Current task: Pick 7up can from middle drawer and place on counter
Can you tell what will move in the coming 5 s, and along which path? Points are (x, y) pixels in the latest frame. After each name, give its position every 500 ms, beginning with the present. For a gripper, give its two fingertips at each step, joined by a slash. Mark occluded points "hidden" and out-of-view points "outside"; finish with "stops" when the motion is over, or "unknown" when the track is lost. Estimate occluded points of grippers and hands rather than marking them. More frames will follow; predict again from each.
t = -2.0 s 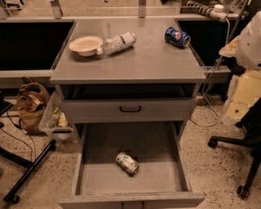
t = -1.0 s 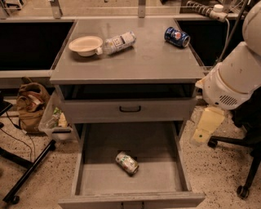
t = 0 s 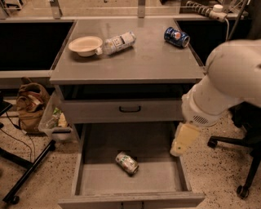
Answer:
robot gripper with yellow fingers: (175, 154)/(182, 98) (155, 160)/(165, 110) (147, 163)/(157, 116) (142, 166)/(151, 121) (136, 169)/(142, 126) (129, 172)/(132, 132) (126, 172)/(128, 135) (125, 170)/(130, 135) (124, 169)/(133, 135) (126, 172)/(137, 138) (126, 176)/(138, 142)

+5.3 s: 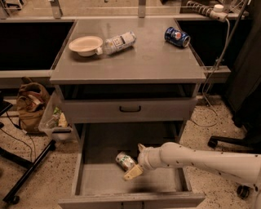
silver and green 7up can: (127, 163) (127, 163) (127, 163) (125, 162) (125, 161) (125, 160) (124, 160) (126, 160) (128, 155) (127, 146) (127, 134)
robot gripper with yellow fingers: (126, 178)/(139, 145) (126, 178)/(141, 146) (125, 178)/(142, 148) (120, 179)/(138, 150) (119, 178)/(136, 151) (118, 176)/(135, 151) (120, 170)/(131, 154) (123, 170)/(132, 154) (126, 167)/(134, 150) (125, 158)/(134, 140) (126, 147)/(134, 127)

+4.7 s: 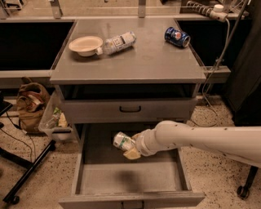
silver and green 7up can: (126, 143) (127, 132) (126, 125) (128, 113) (129, 87) (124, 59) (118, 38) (123, 38) (132, 50) (138, 58) (137, 58)
robot gripper with yellow fingers: (125, 155)/(133, 137) (126, 145)/(134, 125) (126, 138)/(134, 118) (128, 126)/(136, 105) (128, 102)/(138, 79) (124, 75)/(133, 52) (119, 54)/(128, 31) (124, 53)/(132, 33) (131, 62)/(139, 44) (136, 69)/(144, 52) (136, 69)/(144, 52)

